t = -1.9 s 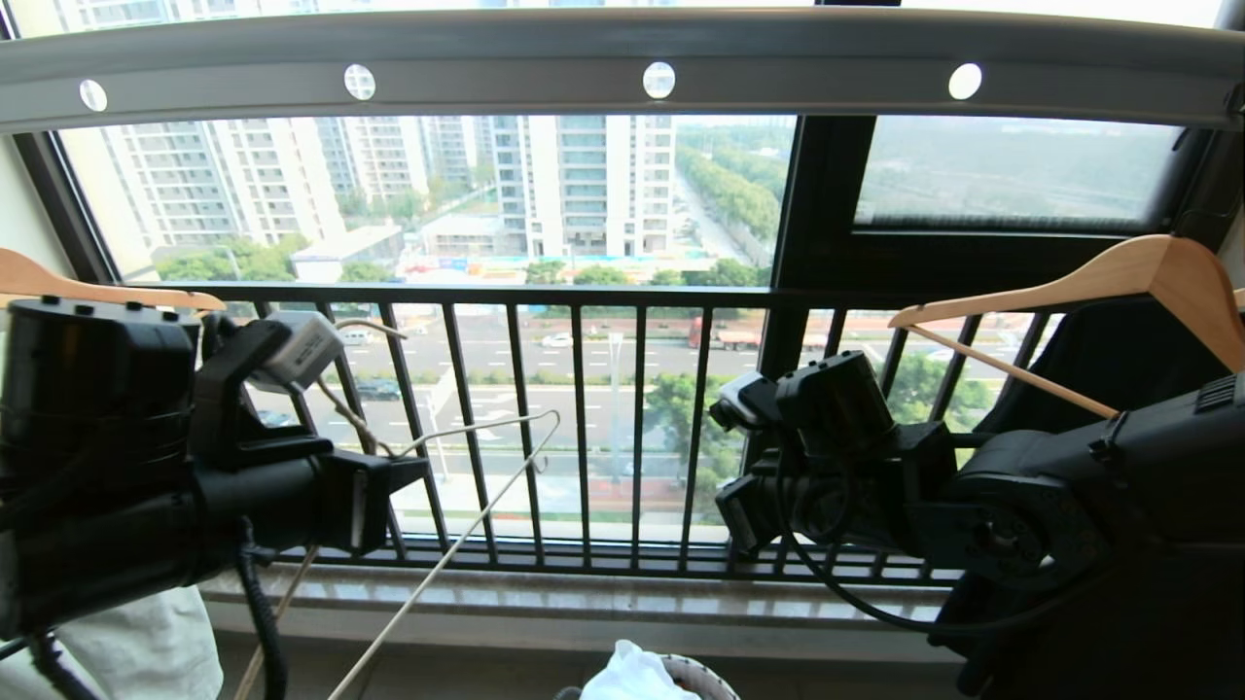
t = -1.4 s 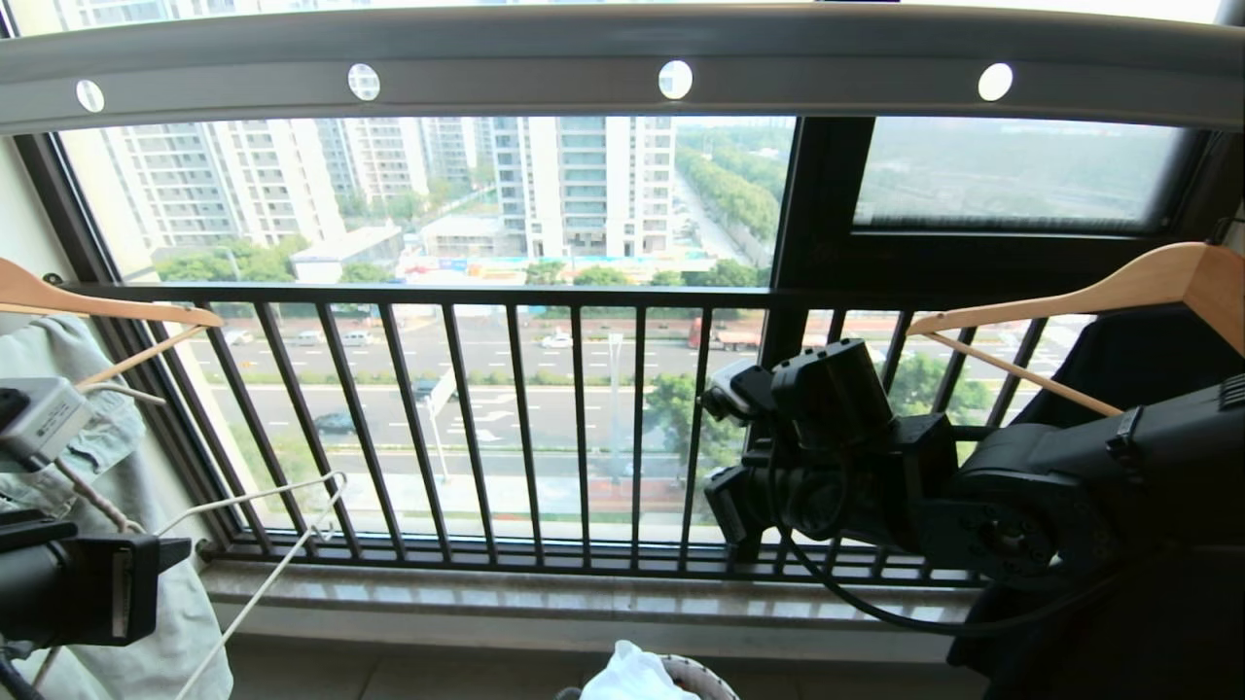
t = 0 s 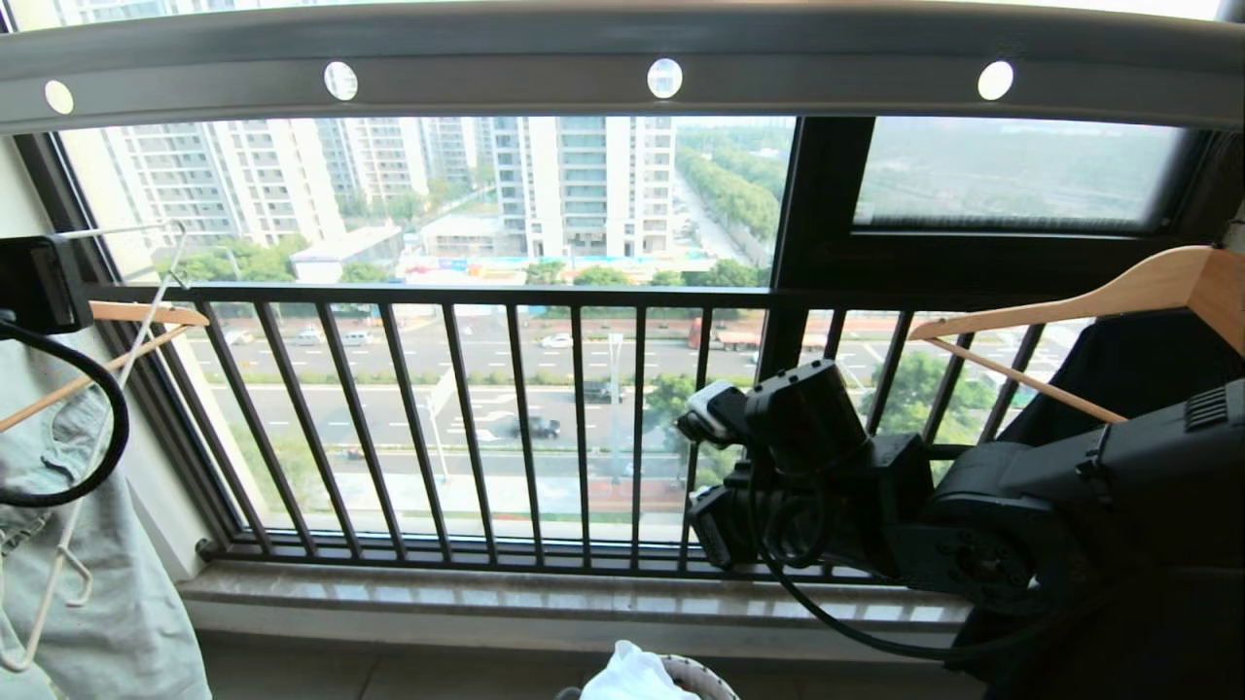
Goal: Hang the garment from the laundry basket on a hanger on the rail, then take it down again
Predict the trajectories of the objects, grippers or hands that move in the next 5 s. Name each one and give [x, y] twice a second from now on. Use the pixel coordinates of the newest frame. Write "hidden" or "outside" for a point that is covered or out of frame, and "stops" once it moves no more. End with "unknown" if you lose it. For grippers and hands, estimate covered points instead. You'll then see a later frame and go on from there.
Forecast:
white wire hanger: [82, 373] [100, 337] [128, 315] [150, 308] [148, 309] [155, 315] [165, 319] [172, 321] [177, 325] [166, 309] [156, 294]
robot's left gripper: [49, 280] [84, 251] [117, 239] [147, 237] [144, 238] [155, 243] [165, 255] [171, 271] [174, 279] [164, 274] [92, 245]

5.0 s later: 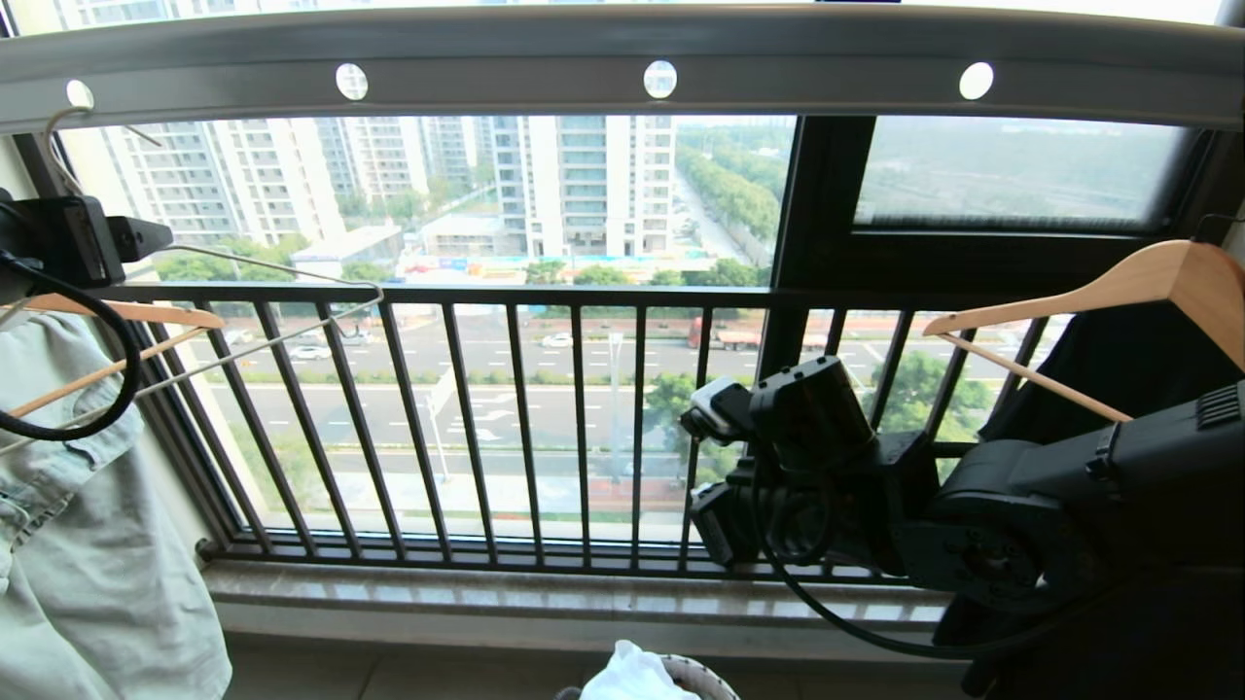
white wire hanger: [156, 294] [172, 294] [181, 303] [167, 299] [159, 299] [154, 310] [148, 320] [142, 328] [138, 332] [133, 336] [161, 323]
robot's left gripper: [92, 245] outside outside outside outside outside outside outside stops
robot's right gripper: [717, 499] [726, 484] [750, 448] [773, 422] [782, 418] [789, 422] [843, 349] [1142, 240] outside outside outside

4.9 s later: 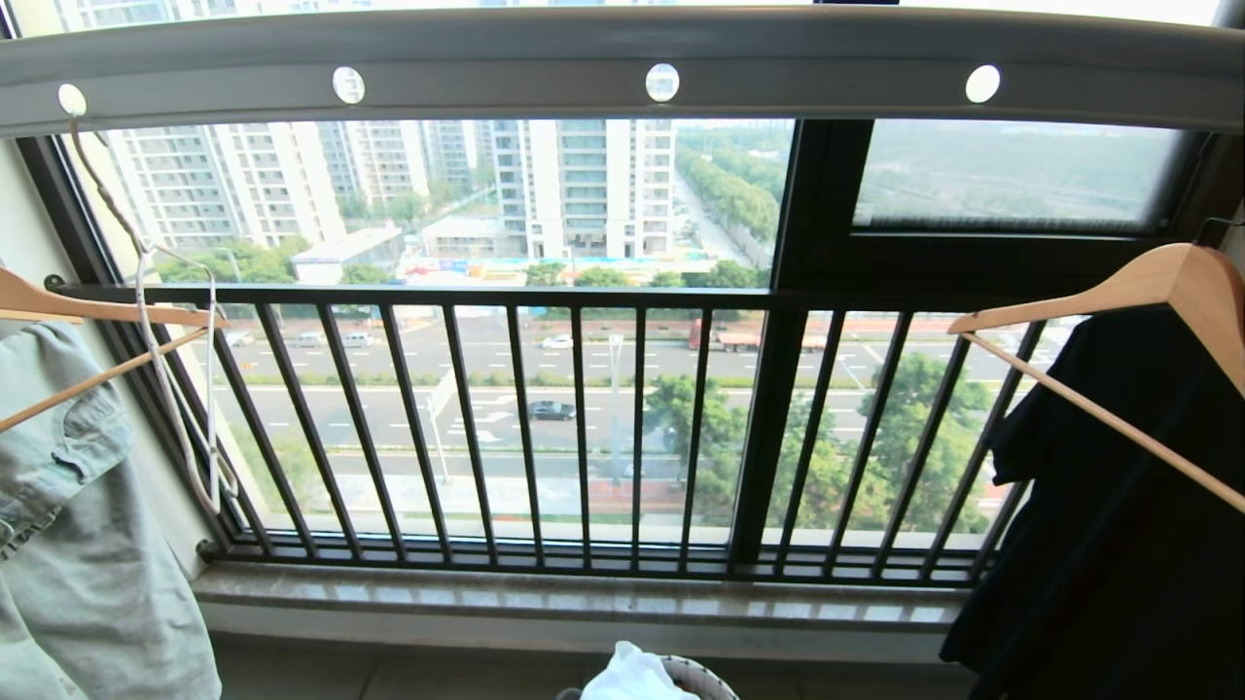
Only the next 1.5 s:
white wire hanger: [159, 325] [170, 314] [206, 309] [181, 318]

